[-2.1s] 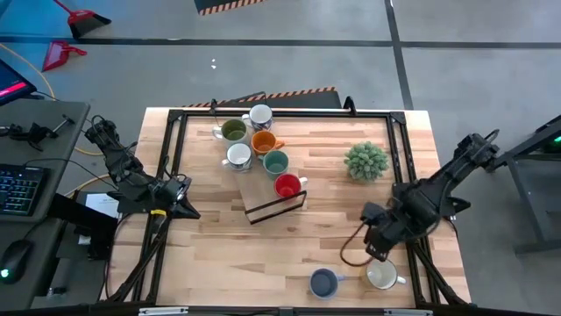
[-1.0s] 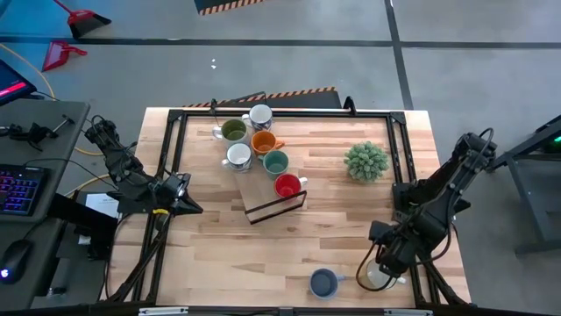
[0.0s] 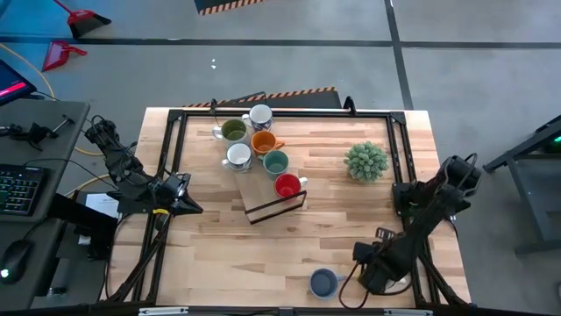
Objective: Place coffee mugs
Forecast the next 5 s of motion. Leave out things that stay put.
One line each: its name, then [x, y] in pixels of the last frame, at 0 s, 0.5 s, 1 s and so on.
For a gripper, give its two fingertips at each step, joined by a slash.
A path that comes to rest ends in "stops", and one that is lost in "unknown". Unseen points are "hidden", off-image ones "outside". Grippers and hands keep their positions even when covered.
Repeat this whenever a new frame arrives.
white mug: [383, 275] [377, 257] [371, 239] [332, 238] [284, 241] [278, 242] [277, 245] stops
robot's right gripper: [374, 265]/[375, 258] [376, 256]/[376, 256] [372, 228]/[372, 228] [327, 207]/[327, 207] [282, 227]/[282, 227] [273, 234]/[273, 234] [279, 235]/[279, 235] [283, 238]/[283, 238] stops

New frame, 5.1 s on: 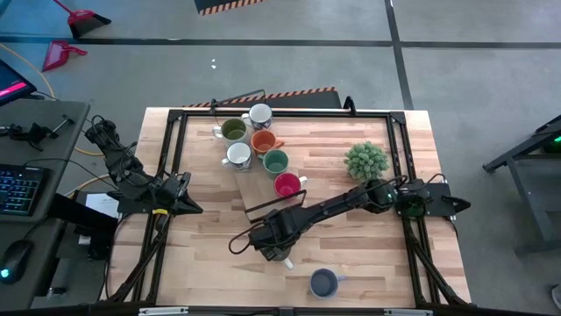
blue mug: [325, 284] [325, 284] [325, 284] [325, 284] [325, 284] [324, 284] [319, 285] [313, 287] [307, 286] [292, 282] [287, 278]
robot's right gripper: [285, 242]/[286, 242] [281, 242]/[287, 237] [282, 241]/[289, 235] [307, 256]/[312, 248] [320, 269]/[325, 259] [323, 278]/[329, 269] [319, 277]/[325, 269] [318, 276]/[319, 274] [315, 277]/[315, 277] [302, 282]/[302, 282] [284, 267]/[284, 267]

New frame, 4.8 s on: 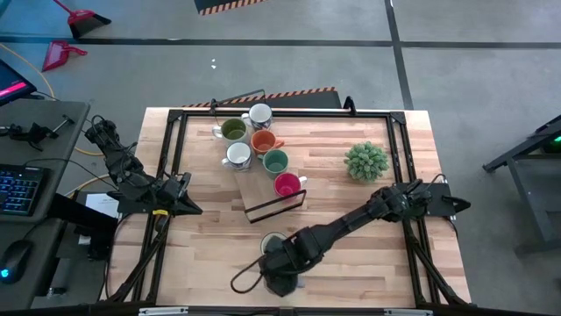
blue mug: [283, 280] [292, 275] [301, 271] [295, 273] [288, 276] [284, 278] stops
robot's right gripper: [287, 271]/[287, 271] [303, 267]/[303, 267] [310, 257]/[310, 257] [302, 264]/[302, 264] [289, 267]/[289, 267] [290, 269]/[290, 269] [288, 275]/[290, 272] [289, 277]/[294, 271] [285, 261]/[287, 252] [323, 198]/[327, 190] [345, 202]/[347, 199]

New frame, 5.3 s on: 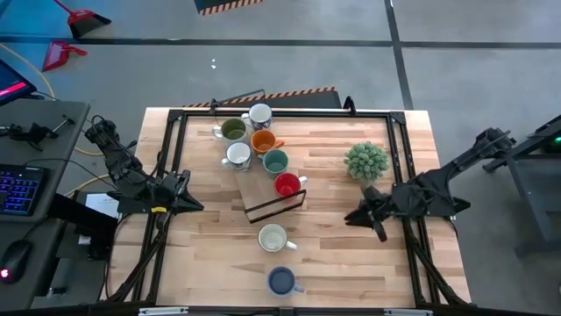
robot's left gripper: [205, 209]/[204, 210] [207, 200]/[207, 200] [219, 205]/[219, 206] [235, 204]/[232, 217] [255, 209]/[254, 225] [262, 236]/[260, 251] [264, 238]/[262, 253] [268, 238]/[266, 252] [273, 239]/[271, 251] [271, 247]/[271, 249] [278, 250]/[278, 250]
robot's right gripper: [345, 223]/[345, 219] [347, 226]/[345, 222] [342, 208]/[341, 204] [342, 206]/[341, 203] [347, 230]/[346, 227] [348, 233]/[347, 230] stops

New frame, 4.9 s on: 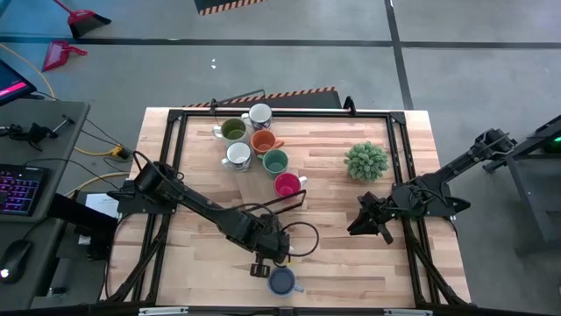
white mug: [273, 241] [288, 235] [272, 189] [265, 188] [259, 187] [255, 186] [254, 182] [253, 179] stops
robot's left gripper: [273, 248]/[273, 249] [293, 245]/[293, 245] [271, 198]/[271, 198] [267, 174]/[267, 175] [245, 184]/[245, 184] [248, 194]/[248, 194] [247, 192]/[247, 192] [251, 187]/[251, 187] stops

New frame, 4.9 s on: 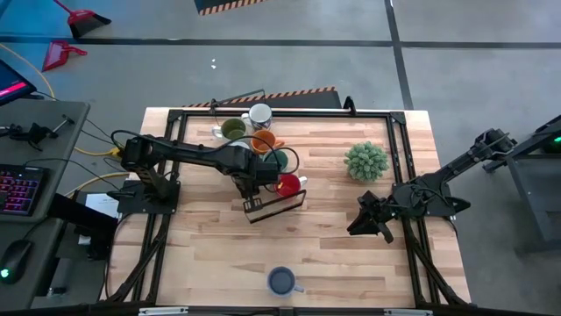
robot's left gripper: [251, 189]/[251, 190] [250, 186]/[252, 191] [243, 181]/[246, 190] [249, 176]/[251, 185] [234, 178]/[235, 186] [225, 179]/[225, 180] [225, 176]/[225, 176] [198, 182]/[198, 183] [210, 184]/[210, 185] [224, 185]/[224, 185] [231, 183]/[231, 183]

